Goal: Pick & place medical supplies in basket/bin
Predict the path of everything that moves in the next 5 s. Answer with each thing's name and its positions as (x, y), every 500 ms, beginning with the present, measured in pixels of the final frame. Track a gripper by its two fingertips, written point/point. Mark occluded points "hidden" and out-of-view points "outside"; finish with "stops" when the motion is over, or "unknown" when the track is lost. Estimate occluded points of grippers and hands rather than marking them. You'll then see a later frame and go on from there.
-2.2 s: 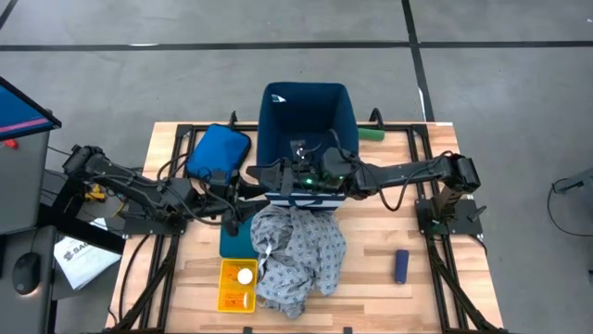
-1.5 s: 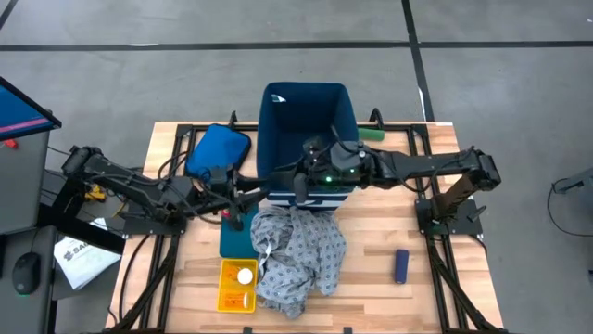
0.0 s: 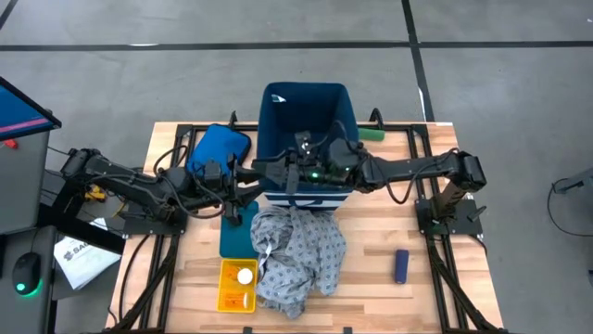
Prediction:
robot's left gripper: (269, 173)/(270, 183) (269, 175)/(269, 185) (273, 177)/(271, 188) (275, 180)/(274, 191) (255, 179)/(254, 189) (247, 173)/(247, 184) stops
robot's right gripper: (251, 164)/(252, 162) (251, 163)/(252, 160) (251, 163)/(252, 161) (253, 170)/(254, 167) (287, 178)/(291, 173) (371, 217)/(377, 213) (390, 252)/(403, 250) (397, 268)/(414, 267) (390, 262)/(406, 263) (396, 261)/(413, 261) (400, 276)/(417, 275)

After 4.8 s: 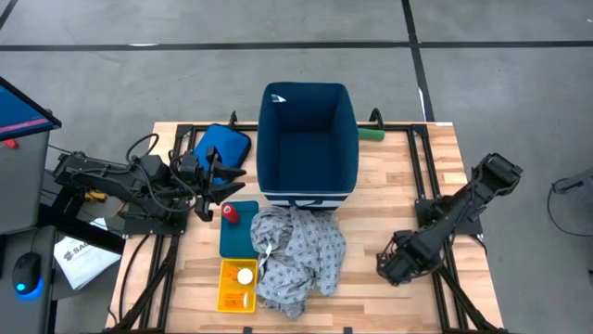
navy blue bandage roll: (403, 266) (388, 265) (385, 265) (386, 264) (385, 264) (385, 259) (383, 260) (373, 274) (367, 284) stops
robot's left gripper: (247, 173)/(245, 183) (247, 173)/(245, 183) (257, 181)/(256, 190) (258, 180)/(256, 189) (257, 182)/(255, 192) (257, 182)/(255, 192) (257, 182)/(255, 192) (257, 184)/(255, 194) (260, 191)/(258, 201) (259, 196)/(257, 206) (259, 200)/(255, 210)
robot's right gripper: (397, 269)/(414, 268) (400, 285)/(416, 281) (386, 286)/(401, 281) (386, 286)/(400, 280) (387, 282)/(401, 277) (385, 276)/(392, 274) (382, 275)/(382, 275) (378, 288)/(378, 288) (379, 285)/(379, 285) (364, 285)/(380, 284) (360, 285)/(375, 285)

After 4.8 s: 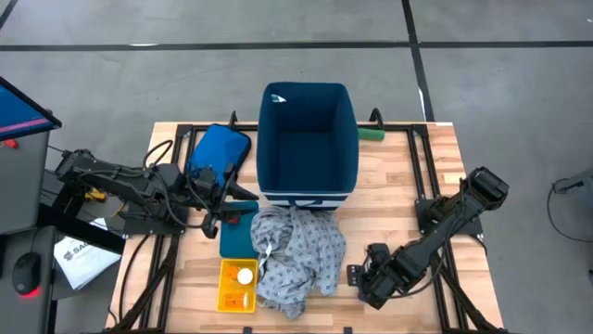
navy blue bandage roll: (366, 284) hidden hidden hidden hidden (344, 296) (323, 310) (307, 322) stops
robot's left gripper: (259, 199)/(256, 209) (258, 200)/(255, 211) (258, 199)/(254, 209) (258, 199)/(254, 209) (259, 217)/(255, 226) (258, 223)/(252, 232) (283, 228)/(275, 241) (277, 228)/(269, 242) (269, 220)/(262, 234) (254, 217)/(246, 230) (245, 227)/(236, 240)
robot's right gripper: (359, 281)/(375, 282) (359, 290)/(373, 291) (361, 285)/(375, 286) (360, 285)/(371, 285) (354, 304)/(361, 302) (338, 276)/(340, 273) (322, 260)/(322, 255) (317, 255)/(319, 247) (343, 280)/(346, 268) (331, 330)/(330, 313) outside/(320, 320)

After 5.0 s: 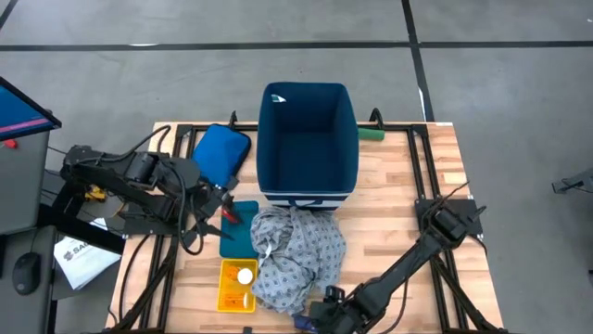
navy blue bandage roll: (311, 324) (311, 324) (310, 323) (309, 309) (298, 292) (280, 273) (272, 266) (270, 266) (268, 263) (266, 260) (262, 258)
robot's left gripper: (245, 227)/(236, 240) (243, 233)/(234, 246) (243, 234)/(233, 247) (243, 233)/(234, 246) (248, 241)/(237, 254) (257, 253)/(247, 267) (271, 259)/(261, 272) (270, 258)/(260, 271) (268, 257)/(262, 267) (258, 250)/(253, 259) (252, 246)/(248, 254)
robot's right gripper: outside/(320, 320) outside/(323, 318) (317, 326)/(319, 316) (317, 316)/(319, 308) (310, 310)/(311, 302) (289, 284)/(290, 276) (279, 276)/(280, 268) (277, 277)/(278, 269) (275, 278)/(276, 270) stops

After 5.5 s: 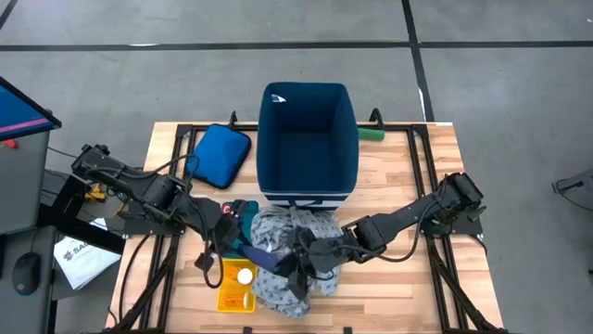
navy blue bandage roll: (260, 258) (240, 235) (228, 221) hidden hidden hidden hidden (233, 232) stops
robot's left gripper: (250, 245)/(246, 251) (233, 228)/(231, 234) (212, 216)/(211, 221) (213, 232)/(213, 238) (224, 235)/(223, 240) (226, 233)/(225, 241) (227, 228)/(225, 238) (235, 226)/(235, 237) (252, 216)/(247, 228) (255, 206)/(250, 220) (254, 192)/(249, 207)
robot's right gripper: (277, 286)/(279, 279) (302, 305)/(304, 298) (322, 301)/(325, 295) (322, 300)/(326, 294) (327, 301)/(330, 295) (330, 301)/(333, 294) (331, 300)/(334, 294) (332, 291)/(336, 285) (361, 258)/(367, 255) (378, 199)/(384, 198) (394, 146)/(400, 144)

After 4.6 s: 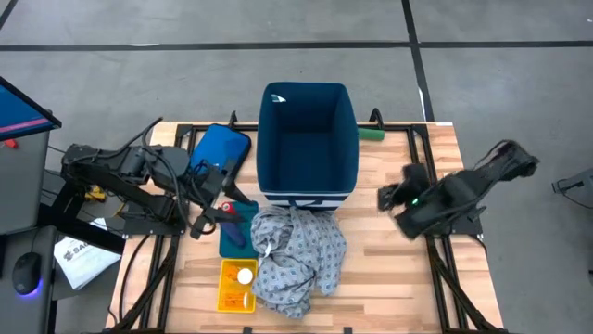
robot's left gripper: (254, 207)/(248, 221) (256, 182)/(253, 196) (261, 137)/(261, 150) (263, 136)/(263, 148) (264, 141)/(264, 153) stops
robot's right gripper: (383, 188)/(389, 186) (403, 136)/(409, 135) (421, 108)/(427, 111) (414, 106)/(417, 112) (390, 107)/(392, 113) (378, 122)/(381, 129) (373, 130)/(377, 138) (374, 131)/(378, 139) (374, 132)/(377, 138) (376, 135)/(376, 135) (384, 133)/(384, 133)

